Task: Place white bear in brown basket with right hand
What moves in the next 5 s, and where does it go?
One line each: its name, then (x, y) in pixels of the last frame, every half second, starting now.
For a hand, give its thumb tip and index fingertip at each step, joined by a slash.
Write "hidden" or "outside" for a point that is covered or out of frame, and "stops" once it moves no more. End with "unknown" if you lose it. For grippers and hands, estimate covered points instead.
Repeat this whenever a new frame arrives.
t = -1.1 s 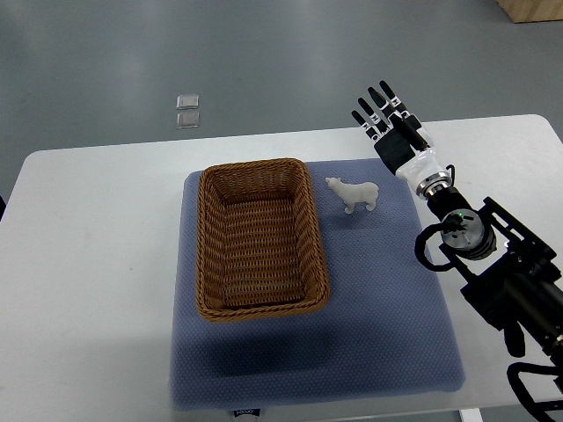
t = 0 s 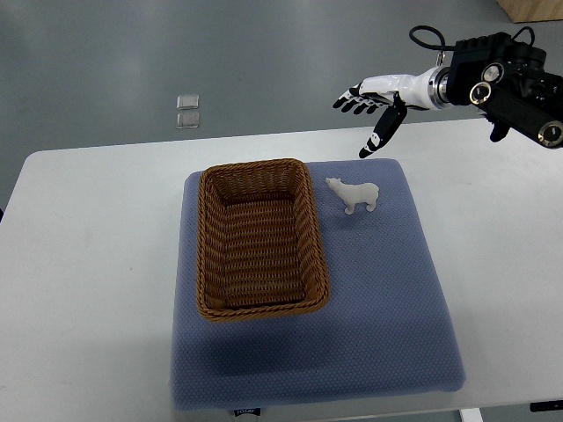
white toy bear: (354, 194) (354, 194) (354, 194) (354, 192) (353, 158) (337, 100) (276, 125) (233, 196) (241, 222) (239, 229) (239, 229)
five-fingered robot hand: (362, 156)/(334, 106) (355, 188)/(331, 139) (348, 212)/(324, 166) (348, 208)/(333, 175) (348, 173)/(339, 141) (336, 114)/(326, 80) (277, 142)/(263, 105) (233, 213)/(219, 178) (239, 238)/(225, 207) (254, 242)/(220, 204) (286, 132)/(262, 85)

